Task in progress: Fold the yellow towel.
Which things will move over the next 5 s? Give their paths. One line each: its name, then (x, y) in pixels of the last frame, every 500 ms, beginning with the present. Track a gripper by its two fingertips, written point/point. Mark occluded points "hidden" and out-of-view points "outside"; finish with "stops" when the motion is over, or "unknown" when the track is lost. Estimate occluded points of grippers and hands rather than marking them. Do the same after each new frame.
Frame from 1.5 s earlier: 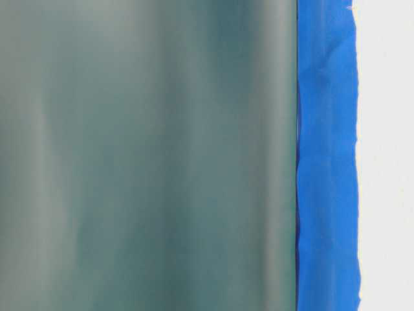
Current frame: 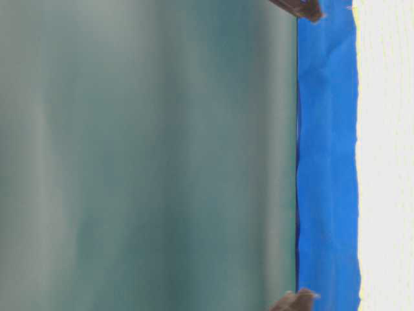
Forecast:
yellow checked towel: (386, 155) (386, 155) (386, 155) (382, 157) (375, 158) (378, 156) (398, 155) hidden hidden hidden hidden
left gripper: (315, 293)/(312, 292) (339, 296)/(335, 293) (362, 299)/(358, 294) (339, 300)/(336, 295) (325, 300)/(322, 295) outside outside outside outside outside outside
right gripper: (318, 20)/(322, 16) (335, 18)/(340, 13) (353, 15)/(358, 10) (338, 19)/(343, 14) (327, 16)/(332, 11) outside outside outside outside outside outside

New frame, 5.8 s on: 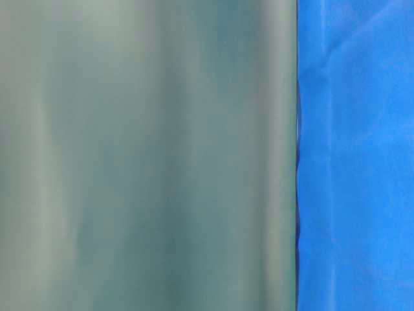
yellow checked towel: hidden hidden (408, 155) (354, 155) (330, 160) (337, 162) (346, 91) (336, 46) (343, 20) (369, 58) (372, 96)
left gripper: outside outside outside outside outside (309, 205)/(301, 198) (307, 64)/(295, 55) (303, 1)/(291, 0) outside (383, 16)/(371, 9) (400, 86)/(394, 80)
right gripper: outside outside outside outside (244, 27)/(249, 23) (242, 60)/(247, 56) (232, 95)/(236, 91) (238, 97)/(242, 93) outside (265, 102)/(268, 98) (280, 138)/(284, 134)

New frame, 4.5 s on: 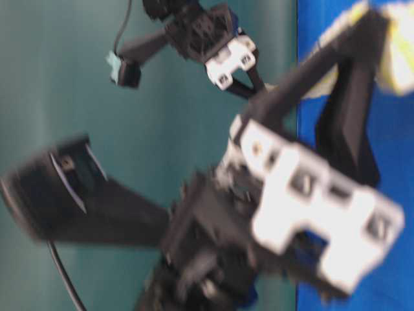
yellow checked towel: (369, 58) (372, 96) (373, 131) (372, 148) (373, 149) (373, 149) (373, 149) (373, 149) (372, 149) (367, 152) (363, 154)
left gripper: (383, 16)/(371, 9) (400, 86)/(394, 80) (413, 159)/(412, 147) (401, 250)/(396, 236) (339, 257)/(329, 248) (285, 235)/(276, 229) (289, 201)/(284, 198) (326, 186)/(322, 182) (340, 178)/(336, 175) (338, 184)/(335, 181) (331, 190)/(327, 187)
right gripper: (265, 102)/(268, 98) (280, 138)/(284, 134) (293, 168)/(298, 164) (287, 155)/(292, 151) (272, 107)/(278, 102) (262, 88)/(268, 83) (292, 105)/(297, 100) (328, 116)/(333, 112) (335, 120)/(340, 116) (326, 121)/(330, 116) (317, 121)/(322, 116)

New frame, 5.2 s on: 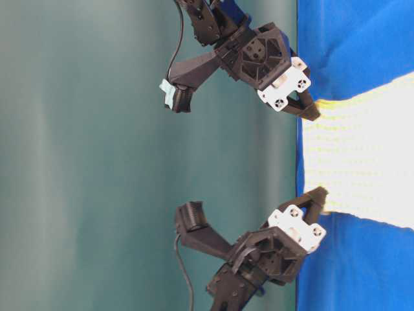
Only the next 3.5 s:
yellow checked towel: (361, 154) (361, 152) (377, 148) (396, 144) (399, 146) (402, 148) stops
left gripper: (327, 190)/(323, 187) (334, 193)/(329, 189) (371, 210)/(368, 204) (413, 230)/(413, 221) (413, 239)/(413, 229) (413, 247)/(413, 237) outside outside
right gripper: (315, 121)/(320, 116) (318, 111)/(324, 106) (361, 90)/(365, 84) (411, 68)/(413, 60) (412, 61)/(413, 53) (413, 55)/(413, 46) outside outside

